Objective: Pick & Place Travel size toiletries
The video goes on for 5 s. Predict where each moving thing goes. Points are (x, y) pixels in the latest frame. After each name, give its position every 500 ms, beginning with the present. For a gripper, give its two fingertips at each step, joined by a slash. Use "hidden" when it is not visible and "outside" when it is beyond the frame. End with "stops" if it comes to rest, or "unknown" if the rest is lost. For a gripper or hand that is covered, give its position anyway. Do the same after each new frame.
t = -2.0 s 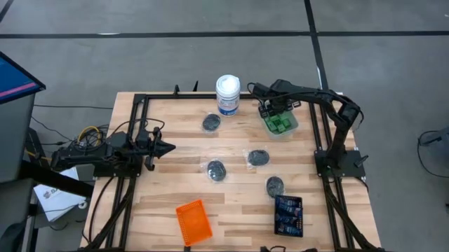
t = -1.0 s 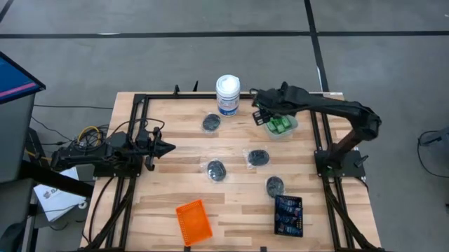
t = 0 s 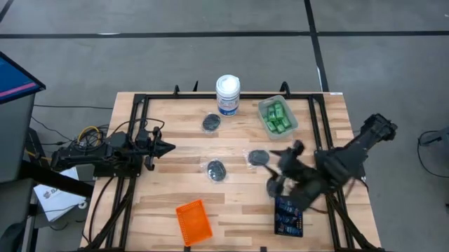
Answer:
robot's left gripper: (175, 147)/(175, 147) (175, 147)/(175, 147) (174, 146)/(174, 146) (175, 146)/(175, 146) (174, 146)/(174, 146) (175, 146)/(175, 146) (176, 147)/(176, 147) (176, 146)/(176, 146) (173, 137)/(173, 137) (196, 132)/(197, 138) (193, 113)/(202, 122)
robot's right gripper: (261, 164)/(268, 152) (288, 144)/(292, 138) (224, 181)/(224, 180) (258, 166)/(258, 166) (290, 147)/(290, 147) (302, 155)/(302, 155) (289, 166)/(289, 166) (285, 166)/(285, 166) stops

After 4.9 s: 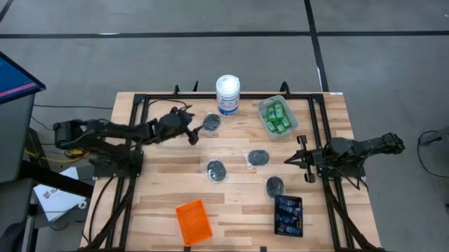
black round item in clear wrapper: (211, 122) (211, 122) (212, 123) (212, 123) (213, 123) (217, 128) (203, 168) (184, 216) (189, 216) stops
robot's left gripper: (195, 115)/(203, 125) (193, 117)/(202, 124) (200, 120)/(208, 127) (200, 124)/(207, 129) (202, 125)/(204, 126) (208, 127)/(208, 127) (195, 163)/(195, 163) (177, 206)/(177, 206) (183, 206)/(183, 206) (183, 210)/(183, 210) (185, 210)/(183, 215)

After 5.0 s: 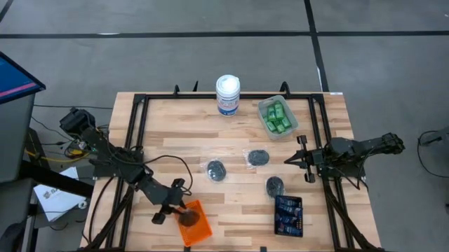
black round item in clear wrapper: (216, 171) (216, 171) (216, 171) (216, 171) (216, 171) (216, 171) (215, 169) (211, 176) (200, 195) (190, 214) (191, 217)
robot's left gripper: (185, 210)/(183, 215) (192, 204)/(187, 215) (206, 172)/(204, 184) (203, 157)/(202, 172) (207, 158)/(205, 172) (207, 161)/(206, 172) (206, 165)/(206, 167) (208, 167)/(208, 167) (185, 197)/(185, 197) (182, 207)/(182, 207) (184, 208)/(184, 208)

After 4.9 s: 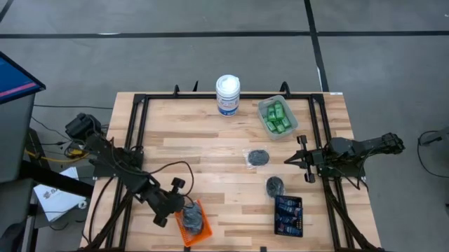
robot's left gripper: (183, 208)/(183, 208) (182, 211)/(182, 211) (183, 210)/(181, 213) (184, 205)/(179, 214) (208, 170)/(206, 184) (195, 162)/(193, 176) (178, 159)/(177, 164) (175, 165)/(175, 165) (167, 160)/(167, 160) stops
robot's right gripper: (284, 163)/(284, 163) (284, 163)/(284, 163) (284, 163)/(284, 163) (284, 163)/(284, 163) (284, 163)/(284, 163) (284, 163)/(284, 163) (291, 157)/(291, 157) (319, 139)/(319, 139) (296, 122)/(296, 122) (275, 137)/(275, 137) (280, 170)/(285, 165)

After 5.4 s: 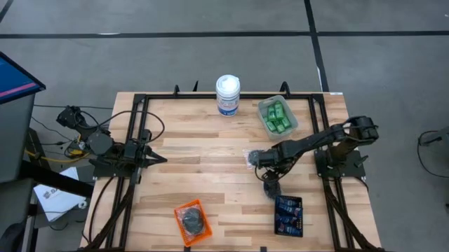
black round item in clear wrapper: (272, 188) (273, 186) (262, 185) (243, 162) (229, 157) (224, 161) (221, 164) (216, 166) (204, 181) (186, 211) (187, 219)
robot's left gripper: (167, 160)/(167, 160) (167, 160)/(167, 160) (167, 160)/(167, 160) (180, 160)/(179, 170) (199, 158)/(198, 176) (213, 152)/(210, 170) (220, 156)/(215, 172) (219, 163)/(217, 169) (206, 180)/(205, 181) (182, 209)/(181, 210) (184, 218)/(183, 219)
robot's right gripper: (274, 178)/(281, 171) (273, 176)/(274, 175) (263, 173)/(263, 173) (246, 159)/(246, 159) (230, 154)/(230, 154) (228, 161)/(228, 161) (227, 163)/(227, 163) (224, 164)/(224, 164) (224, 172)/(225, 167) stops

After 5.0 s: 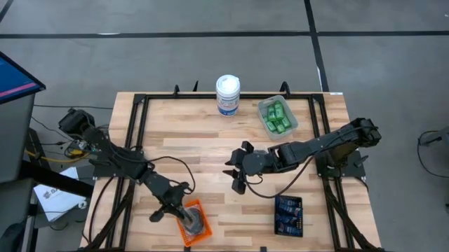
robot's left gripper: (184, 218)/(183, 219) (186, 217)/(183, 220) (188, 215)/(180, 224) (183, 213)/(172, 224) (191, 205)/(183, 217) (190, 199)/(181, 212) (187, 199)/(179, 212) (187, 199)/(179, 212) (187, 199)/(179, 212) (187, 199)/(179, 211) (196, 177)/(192, 192)
robot's right gripper: (223, 172)/(225, 165) (223, 172)/(225, 166) (223, 172)/(225, 166) (223, 172)/(225, 166) (225, 170)/(227, 164) (260, 151)/(270, 146) (257, 145)/(268, 144) (258, 150)/(265, 149) (261, 150)/(261, 150) (253, 145)/(253, 145) (240, 140)/(240, 140)

